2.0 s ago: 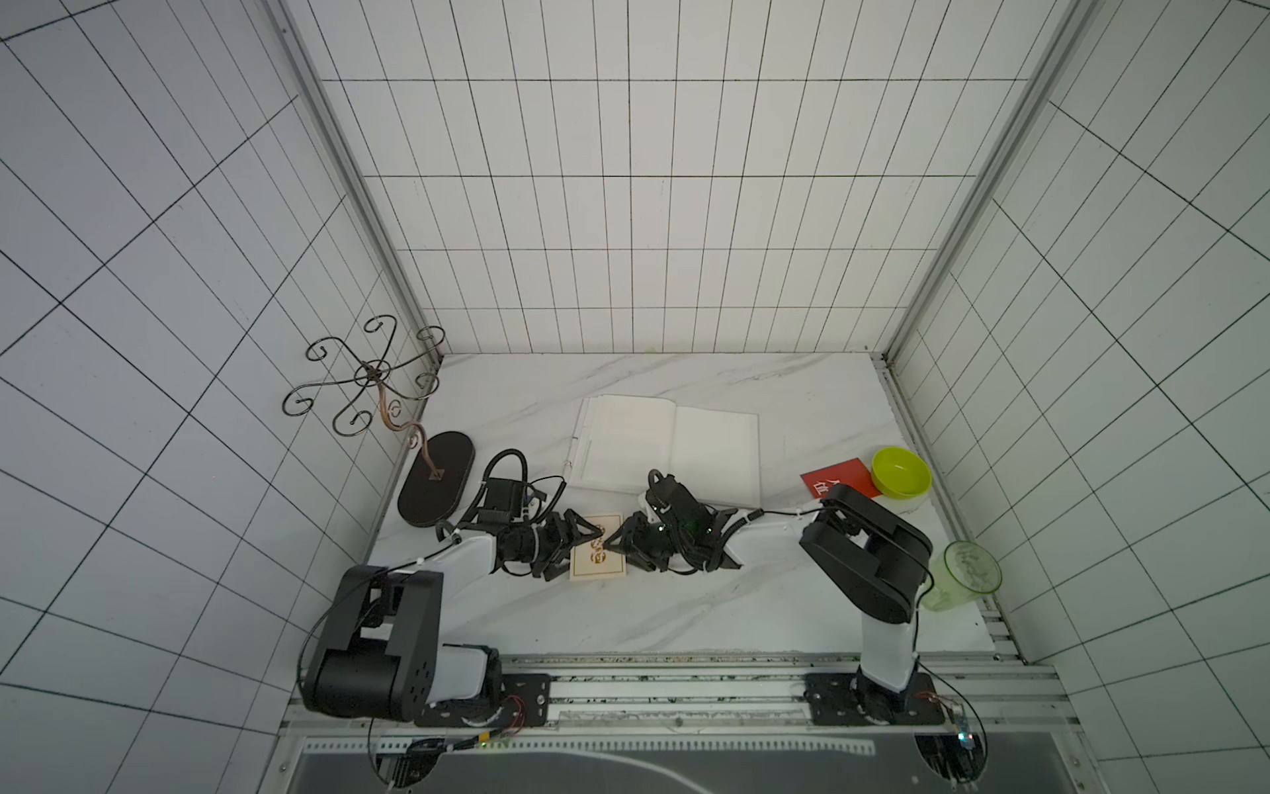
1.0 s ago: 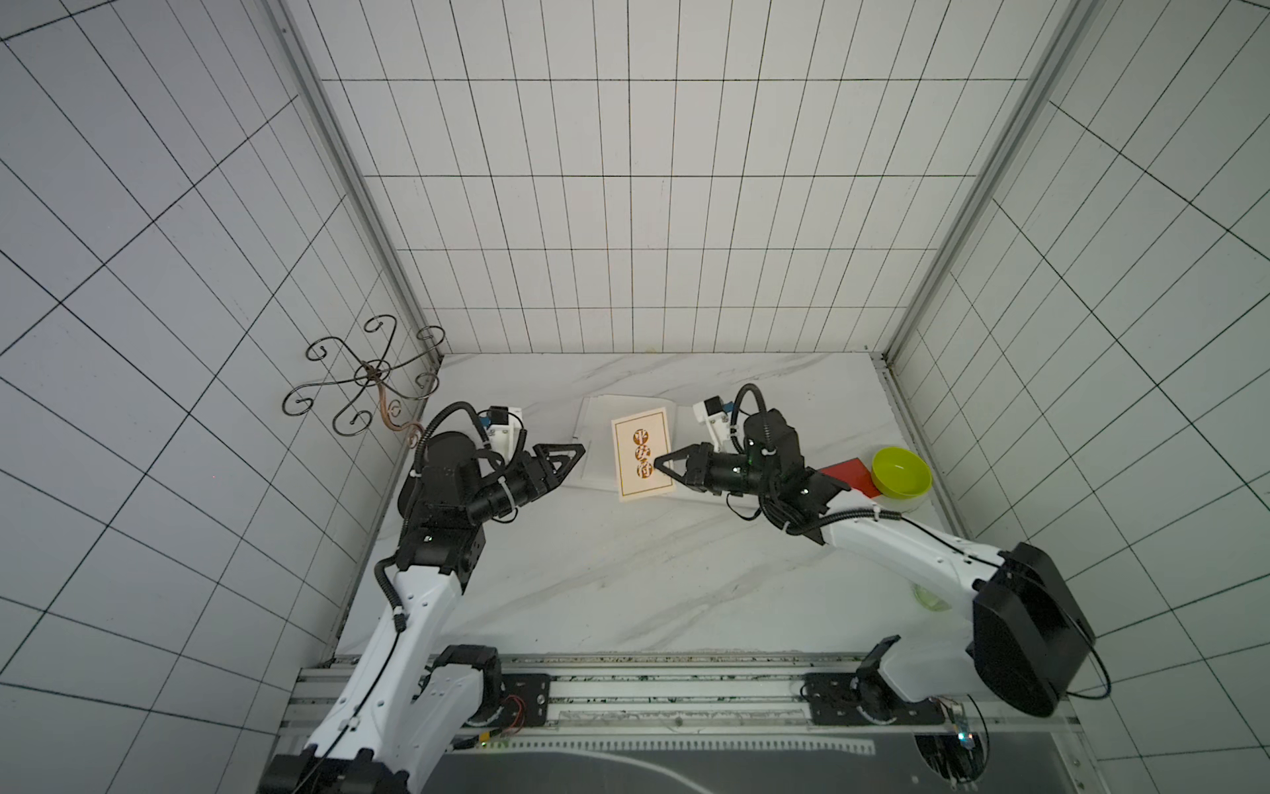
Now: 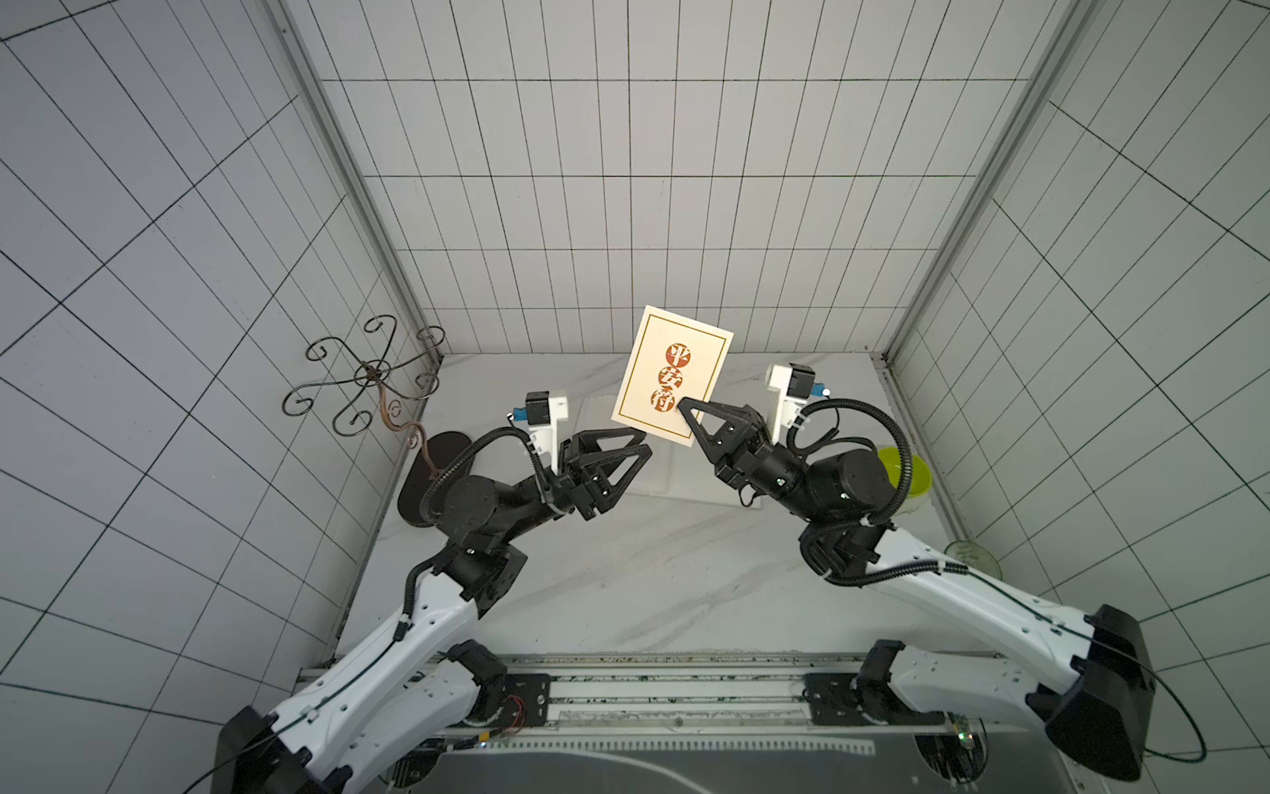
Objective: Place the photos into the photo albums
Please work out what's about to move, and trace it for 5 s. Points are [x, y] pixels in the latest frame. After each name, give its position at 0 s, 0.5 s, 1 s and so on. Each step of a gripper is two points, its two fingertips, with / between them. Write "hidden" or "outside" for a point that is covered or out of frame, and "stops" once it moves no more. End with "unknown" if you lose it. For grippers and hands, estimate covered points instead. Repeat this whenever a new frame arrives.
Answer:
cream card with red emblem: [673, 375] [649, 388] [637, 405] [634, 425] [631, 445] [646, 470] [649, 486] [646, 478] [681, 425] [735, 385] [722, 416]
robot's left gripper: [641, 428]/[647, 445] [634, 426]/[634, 427] [592, 405]/[592, 405] [586, 440]/[587, 441] [599, 463]/[599, 464] [606, 478]/[607, 479] [612, 492]/[612, 493] [616, 488]/[616, 491] [574, 411]/[611, 463] [558, 386]/[597, 402] [617, 411]/[638, 418]
robot's right gripper: [682, 399]/[682, 399] [661, 414]/[661, 414] [700, 412]/[716, 390] [717, 433]/[737, 400] [695, 469]/[706, 439] [692, 482]/[702, 447] [673, 500]/[674, 481] [676, 487]/[676, 486] [708, 430]/[708, 429] [762, 392]/[762, 392] [734, 424]/[735, 424]

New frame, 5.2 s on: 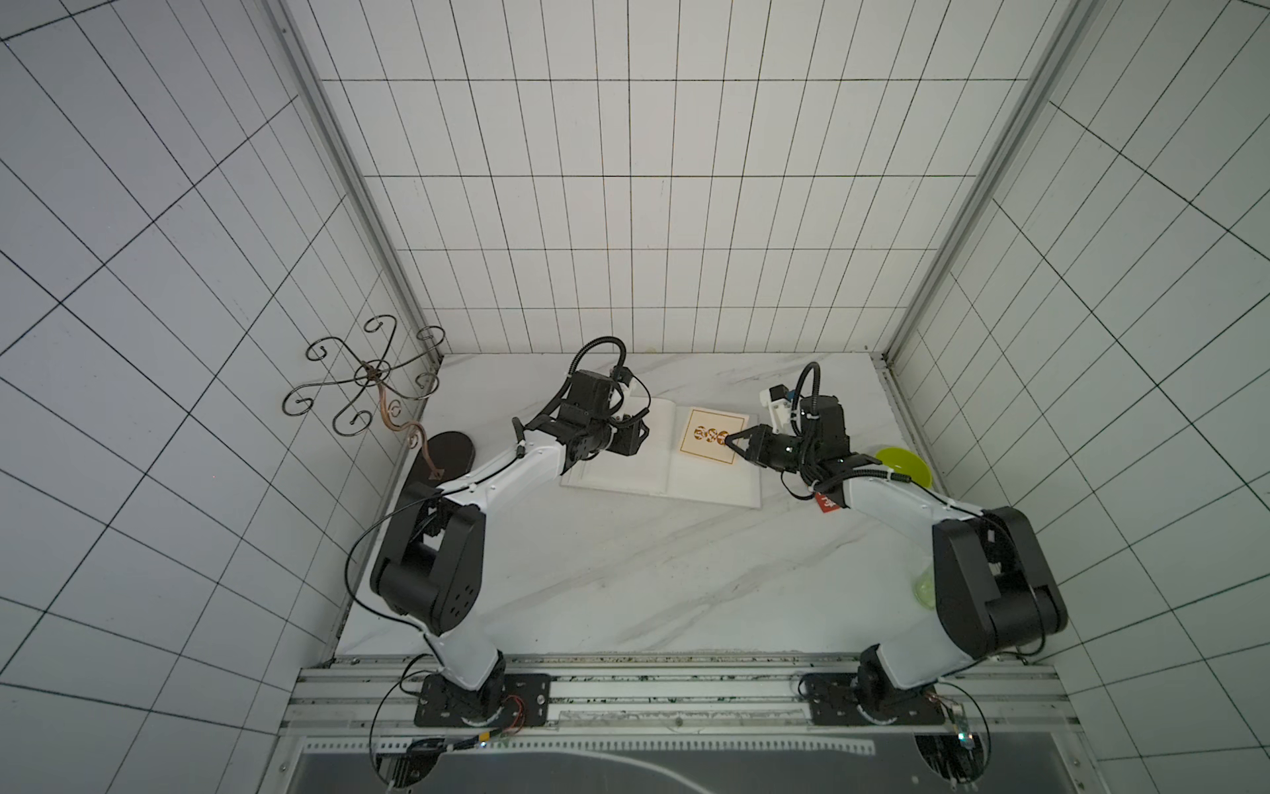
cream card with red emblem: [712, 435] [701, 446] [697, 450] [701, 447] [702, 458] [702, 465] [702, 470] [698, 477] [692, 478] stops
robot's left gripper: [627, 427]/[647, 432] [613, 462]/[635, 464] [600, 461]/[622, 460] [600, 461]/[622, 459] stops
robot's right gripper: [727, 439]/[727, 440] [716, 453]/[716, 454] [712, 455]/[712, 455] [717, 450]/[718, 450] [719, 463]/[719, 463] [723, 467]/[724, 467] [718, 478]/[718, 479] [714, 481]/[714, 482] [707, 486]/[707, 486] stops

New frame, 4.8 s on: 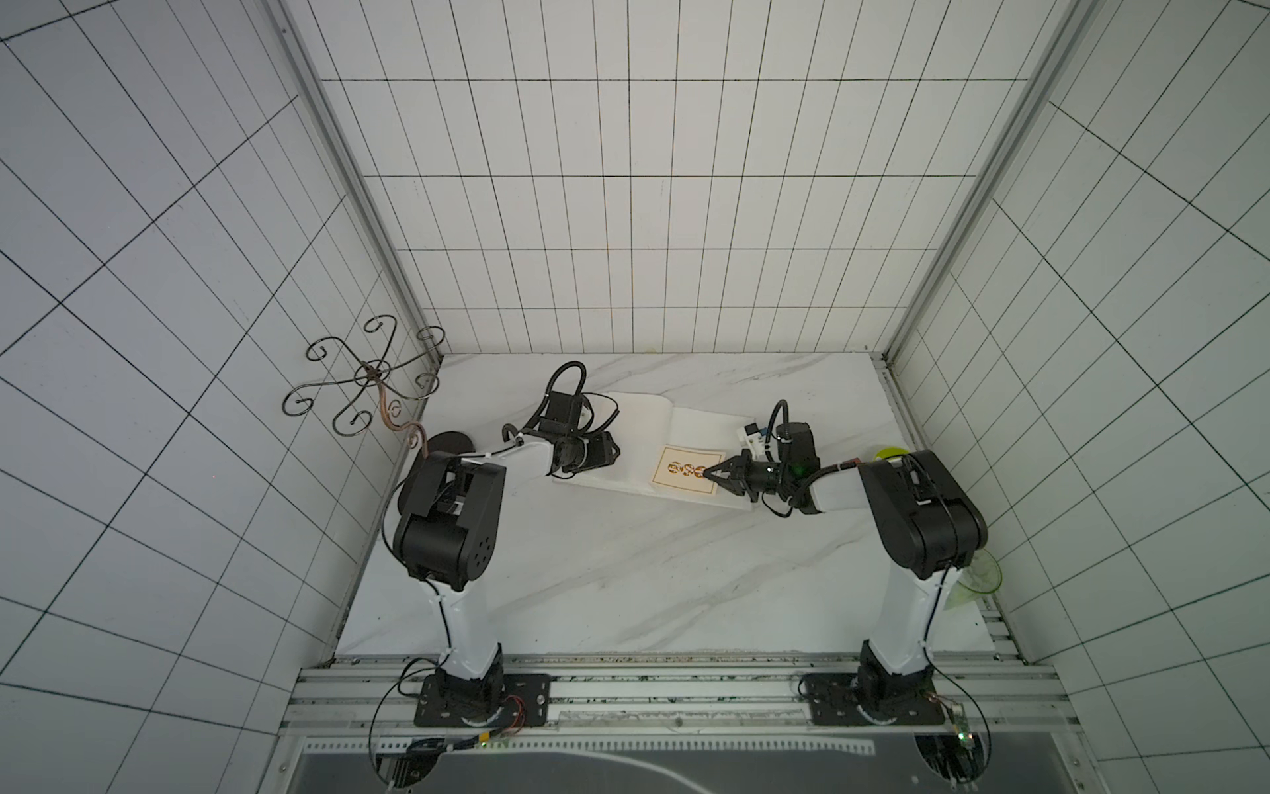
cream card with red emblem: [689, 470] [682, 473] [674, 470] [663, 468] [658, 468] [655, 466] [650, 466] [636, 463] [624, 461] stops
robot's left gripper: [597, 458]/[618, 453] [585, 458]/[606, 451] [585, 458]/[607, 450] [585, 458]/[605, 449] [560, 466]/[581, 456] stops
robot's right gripper: [703, 474]/[703, 474] [699, 480]/[699, 480] [692, 476]/[693, 476] [678, 471]/[678, 472] [669, 468]/[670, 471] [681, 465]/[687, 470] [673, 462]/[678, 466] [652, 460]/[657, 464] [643, 452]/[647, 457] [651, 449]/[658, 455] [698, 444]/[710, 449]

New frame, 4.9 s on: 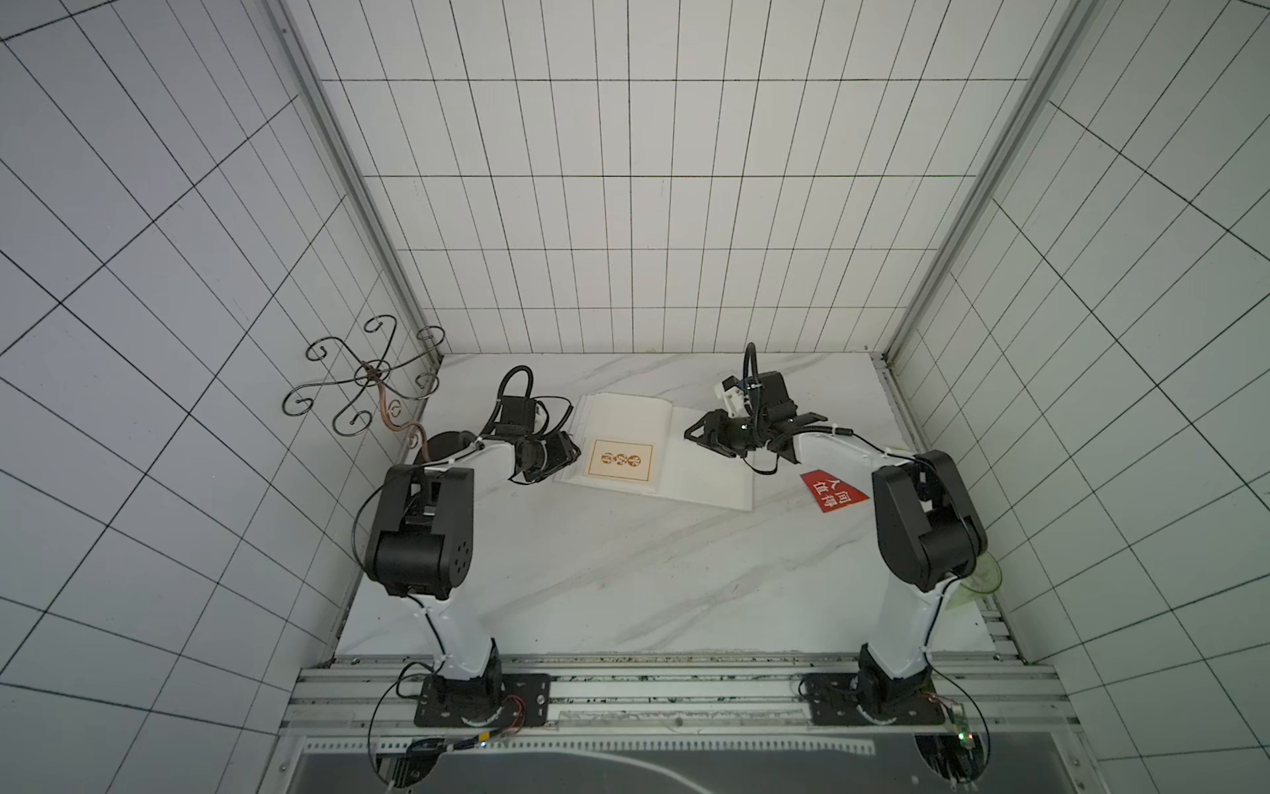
red card with white characters: [839, 484] [839, 484] [838, 488] [799, 501] [788, 504] [787, 503] [781, 510] [776, 518] [772, 519] stops
robot's left gripper: [559, 464]/[579, 453] [574, 456]/[597, 449] [592, 449]/[617, 446] [594, 451]/[619, 447] [684, 494]/[708, 498] [725, 533]/[749, 537] [726, 529]/[750, 532] [726, 527]/[751, 531] stops
robot's right gripper: [685, 435]/[696, 441] [774, 446]/[797, 455] [792, 484]/[818, 493] [748, 503]/[771, 510] [800, 488]/[824, 499] [798, 481]/[820, 491] [793, 510]/[811, 521] [808, 510]/[824, 522] [795, 502]/[808, 513] [797, 509]/[803, 515] [794, 511]/[797, 515]

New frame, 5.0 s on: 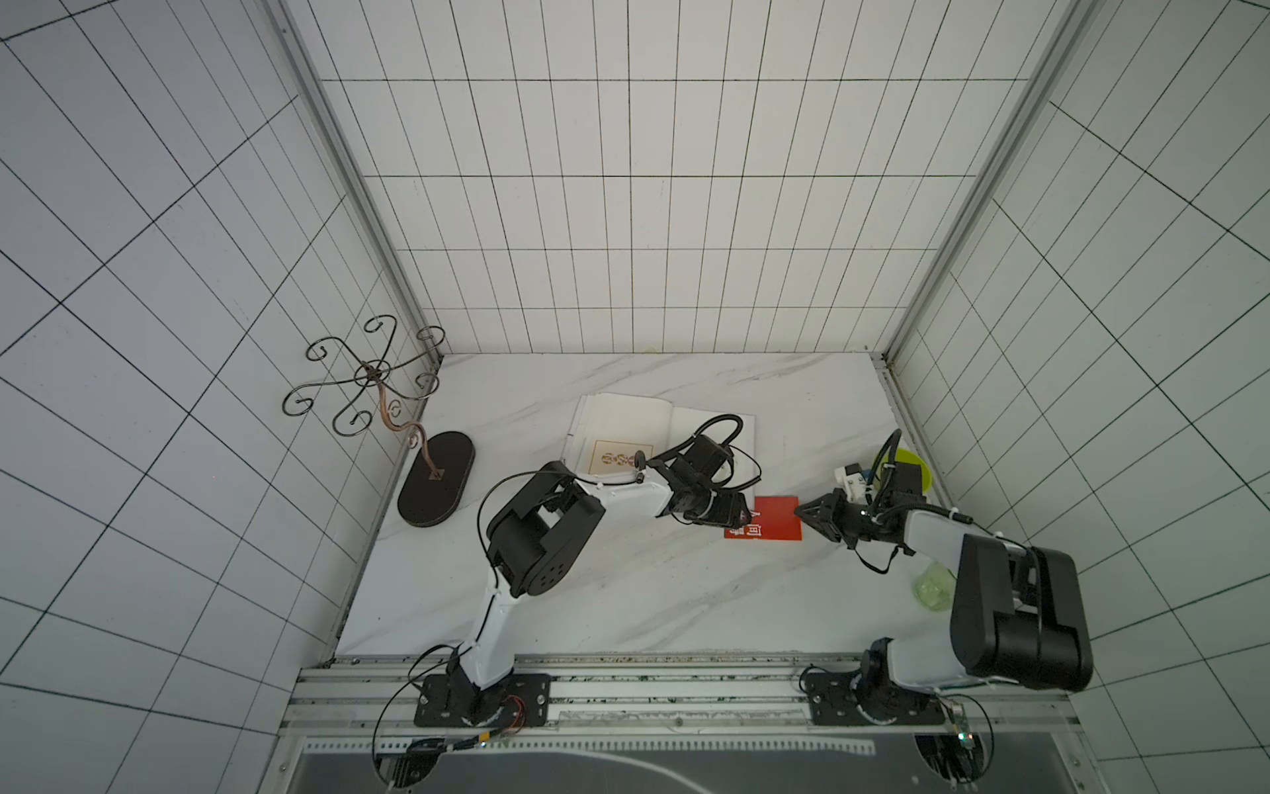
red card with white characters: [762, 518] [760, 518] [769, 521] [785, 522] [799, 501] [808, 479] [792, 451] [743, 428] [714, 427] stops
robot's left gripper: [726, 518]/[750, 521] [725, 517]/[749, 520] [725, 517]/[749, 520] [720, 517]/[744, 519] [723, 499]/[747, 502] [725, 479]/[749, 482] [679, 432]/[702, 431] [630, 398]/[653, 393] [606, 390]/[627, 384] [594, 390]/[616, 384] [594, 396]/[615, 391]
robot's right gripper: [794, 511]/[797, 515] [788, 517]/[790, 519] [792, 520]/[792, 520] [813, 523]/[814, 524] [833, 500]/[833, 500] [839, 490]/[839, 491] [820, 443]/[820, 443] [760, 426]/[760, 426] [736, 417]/[736, 417] stops

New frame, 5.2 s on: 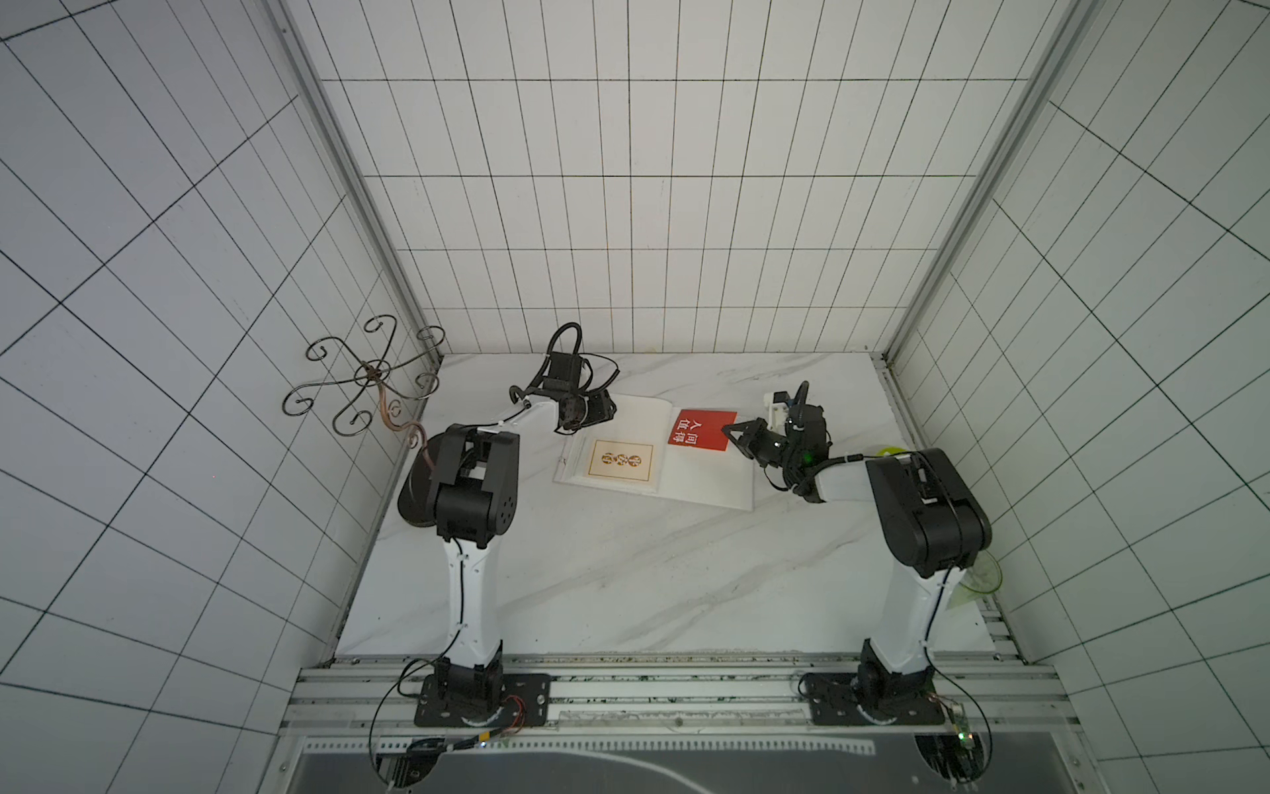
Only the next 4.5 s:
red card with white characters: [702, 429] [701, 425] [699, 422] [696, 425] [687, 427] [666, 424] [654, 420] [647, 419] stops
robot's right gripper: [724, 428]/[724, 428] [720, 433]/[720, 434] [722, 421]/[722, 422] [720, 431]/[721, 431] [712, 431]/[712, 431] [688, 424]/[689, 424] [678, 419]/[678, 419] [669, 417]/[669, 417] stops

